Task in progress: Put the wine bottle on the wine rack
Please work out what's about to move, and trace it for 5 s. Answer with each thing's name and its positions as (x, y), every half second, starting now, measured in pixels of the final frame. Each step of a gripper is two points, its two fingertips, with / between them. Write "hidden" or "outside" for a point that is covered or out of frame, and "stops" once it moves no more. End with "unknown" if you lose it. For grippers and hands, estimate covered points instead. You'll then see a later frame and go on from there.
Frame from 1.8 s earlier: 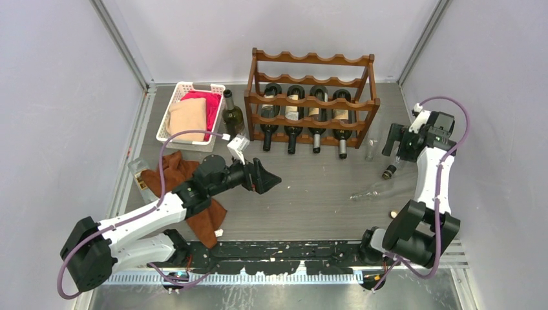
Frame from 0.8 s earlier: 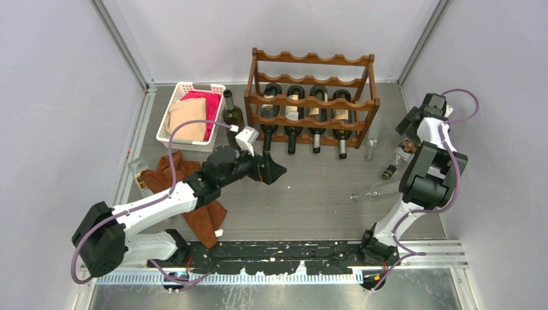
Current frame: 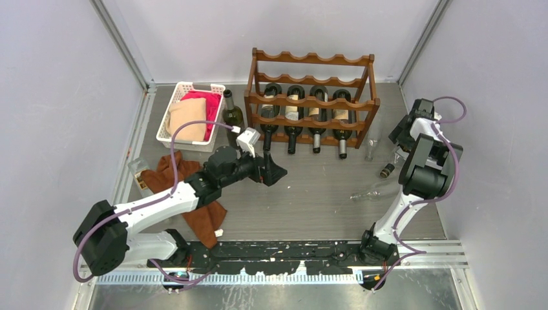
clear square glass bottle: (403, 150) (405, 145) (407, 139) (405, 139) (390, 153) (375, 164) (370, 170) (368, 171) (369, 171) (369, 170) (359, 183)
robot's left gripper: (269, 162)/(286, 171) (267, 160)/(284, 169) (269, 162)/(285, 171) (277, 161)/(289, 168) (297, 171)/(308, 172) (314, 181)/(332, 179) (331, 192)/(353, 192) (346, 200)/(364, 201) (356, 205)/(370, 206) (364, 204)/(370, 204) (352, 209)/(358, 209)
robot's right gripper: (396, 144)/(414, 156) (395, 149)/(411, 159) (403, 135)/(419, 146) (400, 131)/(416, 144) (377, 151)/(391, 165) (365, 158)/(378, 172) (359, 164)/(373, 178) (358, 166)/(372, 179) (358, 166)/(372, 179) (360, 165)/(374, 178) (354, 163)/(373, 180)

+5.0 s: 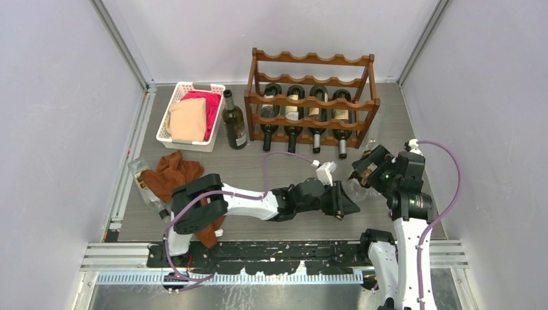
clear square glass bottle: (360, 182) (347, 193) (332, 192) (307, 169) (292, 160) (280, 148) (274, 138) (272, 135) (267, 134) stops
robot's left gripper: (353, 208)/(359, 208) (329, 220)/(334, 221) (315, 220)/(319, 221) (296, 201)/(300, 201) (280, 191)/(284, 191) (275, 181)/(280, 180) (270, 168)/(276, 168) (268, 165)/(274, 164) (261, 164)/(267, 163) (259, 163)/(265, 163) (256, 163)/(262, 163)
robot's right gripper: (354, 164)/(373, 180) (357, 157)/(378, 170) (358, 152)/(382, 161) (348, 149)/(371, 151) (346, 151)/(365, 150) (348, 153)/(365, 152) (346, 155)/(363, 155) stops

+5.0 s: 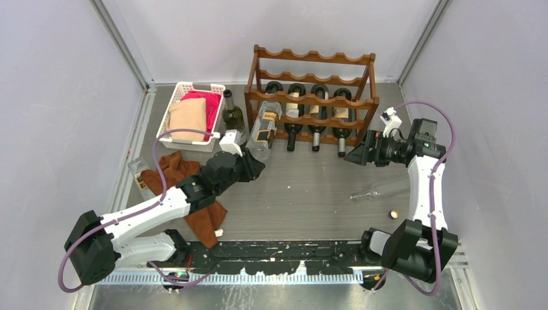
clear square glass bottle: (263, 134) (261, 134) (264, 130) (268, 124) (270, 112) (272, 103) (272, 98) (274, 93) stops
robot's left gripper: (256, 163)/(262, 163) (254, 163)/(261, 163) (255, 161)/(262, 161) (261, 152)/(268, 152) (261, 140)/(268, 141) (263, 131)/(270, 132) (263, 124)/(270, 125) (265, 119)/(272, 120) (264, 115)/(272, 116) stops

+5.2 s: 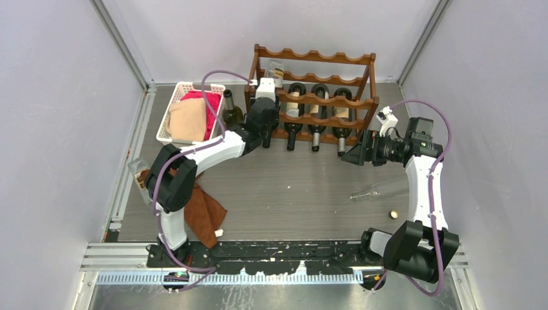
olive green wine bottle: (234, 122) (234, 122) (234, 122) (234, 122) (234, 122) (234, 122) (234, 122) (234, 122) (231, 136) (258, 163) (284, 189)
robot's left gripper: (263, 105)/(274, 105) (264, 102)/(275, 102) (269, 102)/(281, 103) (265, 134)/(281, 143) (216, 144)/(241, 152) (217, 112)/(234, 115) (218, 108)/(234, 113) (227, 96)/(239, 101) (222, 109)/(228, 111) (251, 150)/(255, 151) (276, 170)/(282, 171)
robot's right gripper: (342, 157)/(358, 157) (342, 157)/(358, 157) (342, 157)/(358, 156) (343, 159)/(359, 156) (337, 170)/(345, 159) (338, 171)/(351, 161) (338, 168)/(351, 160) (338, 168)/(351, 160) (336, 168)/(349, 161) (325, 181)/(333, 168) (318, 195)/(319, 177)

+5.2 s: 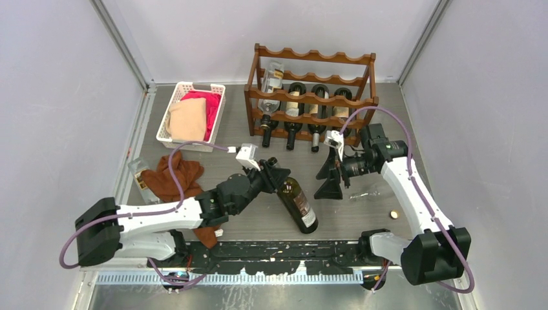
olive green wine bottle: (294, 199) (302, 188) (308, 183) (310, 182) (311, 186) (316, 190) (324, 196) (328, 200) stops
robot's left gripper: (282, 167)/(287, 168) (281, 159)/(286, 157) (283, 158)/(287, 156) (284, 155)/(288, 152) (282, 154)/(295, 147) (243, 174)/(261, 185) (262, 181)/(278, 195) (286, 195)/(298, 202) (296, 203)/(306, 208) (300, 205)/(308, 210) (303, 211)/(306, 212)
robot's right gripper: (314, 195)/(316, 177) (307, 193)/(314, 174) (306, 197)/(311, 177) (305, 199)/(309, 180) (309, 204)/(312, 185) (317, 211)/(316, 191) (331, 213)/(326, 190) (336, 211)/(329, 189) stops

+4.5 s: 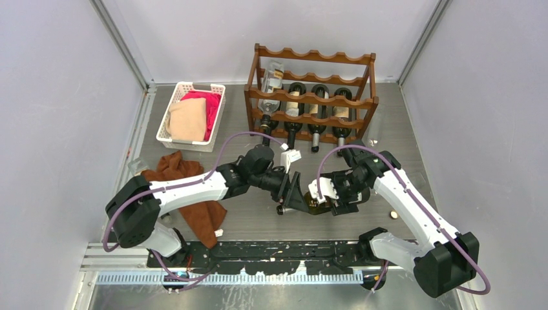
olive green wine bottle: (328, 201) (329, 200) (325, 205) (309, 195) (293, 185) (281, 169) (286, 149) (289, 138) (287, 135) (287, 130) (291, 115)
robot's left gripper: (300, 206)/(308, 210) (304, 211)/(306, 212) (301, 214)/(304, 216) (285, 219)/(288, 222) (267, 211)/(271, 215) (261, 189)/(267, 192) (268, 170)/(275, 173) (272, 160)/(279, 162) (271, 156)/(278, 159) (271, 150)/(278, 152) (278, 138)/(285, 139)
robot's right gripper: (336, 212)/(327, 190) (337, 212)/(329, 190) (336, 215)/(326, 189) (334, 219)/(321, 192) (332, 183)/(334, 157) (335, 151)/(346, 144) (337, 146)/(348, 140) stops

